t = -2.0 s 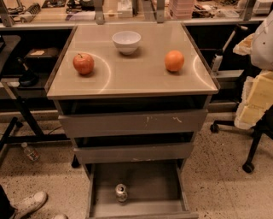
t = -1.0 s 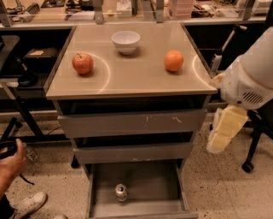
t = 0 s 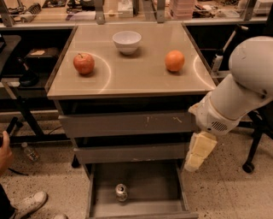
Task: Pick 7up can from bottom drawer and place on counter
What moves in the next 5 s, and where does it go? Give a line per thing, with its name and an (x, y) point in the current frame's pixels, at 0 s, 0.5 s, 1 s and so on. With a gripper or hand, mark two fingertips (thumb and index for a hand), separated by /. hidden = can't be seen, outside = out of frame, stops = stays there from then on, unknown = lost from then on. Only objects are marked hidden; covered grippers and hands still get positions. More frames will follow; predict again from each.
robot gripper: (190, 169)/(189, 110) (169, 188)/(174, 137) (158, 197)/(167, 151) (153, 199)/(164, 157) (150, 200)/(160, 160) (146, 200)/(156, 163) (142, 200)/(152, 167) (140, 203)/(148, 172) (136, 207)/(142, 177) (134, 206)/(139, 177) (129, 205)/(136, 176)
human hand: (0, 142)/(5, 132) (1, 144)/(13, 133) outside outside (0, 153)/(12, 145) outside outside outside outside outside outside

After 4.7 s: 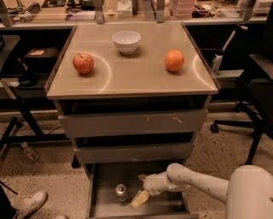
robot gripper: (133, 206)/(139, 176) (128, 205)/(135, 176) (124, 204)/(132, 175) (121, 204)/(129, 174) (120, 208)/(127, 178) (119, 212)/(126, 182) (118, 210)/(124, 179) (117, 208)/(122, 177) (115, 204)/(120, 180) (113, 199)/(117, 184) (113, 198)/(116, 184)

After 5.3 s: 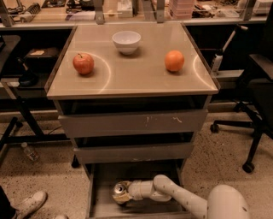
silver 7up can: (121, 194) (122, 189) (123, 184) (123, 179) (121, 175) (119, 170) (115, 162) (113, 157) (112, 151) (113, 141) (114, 130)
robot gripper: (113, 197)/(116, 184) (114, 193)/(117, 179) (115, 188)/(118, 174) (114, 184)/(118, 169) (112, 179)/(116, 164) (109, 174)/(113, 159) (105, 166)/(110, 150) (103, 160)/(108, 144) (102, 155)/(107, 137) (102, 145)/(107, 127) (102, 133)/(107, 115)

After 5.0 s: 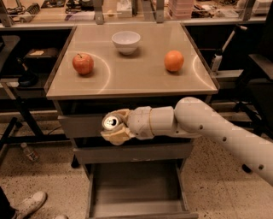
silver 7up can: (114, 130) (115, 121) (116, 113) (122, 94) (126, 74) (125, 60) (119, 54) (115, 58) (114, 62) (113, 64) (113, 64)
robot gripper: (102, 133)/(107, 115) (102, 125)/(109, 105) (102, 117)/(110, 96) (108, 97)/(116, 76) (114, 79)/(121, 56) (113, 63)/(120, 42) (109, 56)/(115, 35) (105, 59)/(113, 40) (105, 62)/(113, 44) (104, 63)/(112, 46) (104, 63)/(112, 47)

